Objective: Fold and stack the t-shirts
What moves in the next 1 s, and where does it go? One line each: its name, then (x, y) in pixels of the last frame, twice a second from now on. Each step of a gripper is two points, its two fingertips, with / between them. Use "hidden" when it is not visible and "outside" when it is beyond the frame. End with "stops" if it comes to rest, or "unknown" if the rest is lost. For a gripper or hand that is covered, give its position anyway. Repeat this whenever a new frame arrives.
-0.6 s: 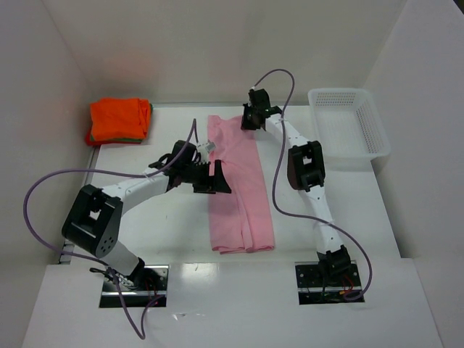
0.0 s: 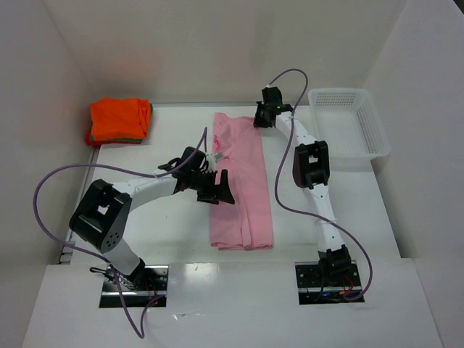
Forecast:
robot's left gripper: (219, 203)/(234, 202) (232, 211)/(249, 213) (232, 212)/(251, 215)
robot's right gripper: (254, 126)/(254, 126) (255, 125)/(256, 125) (264, 115)/(264, 115)

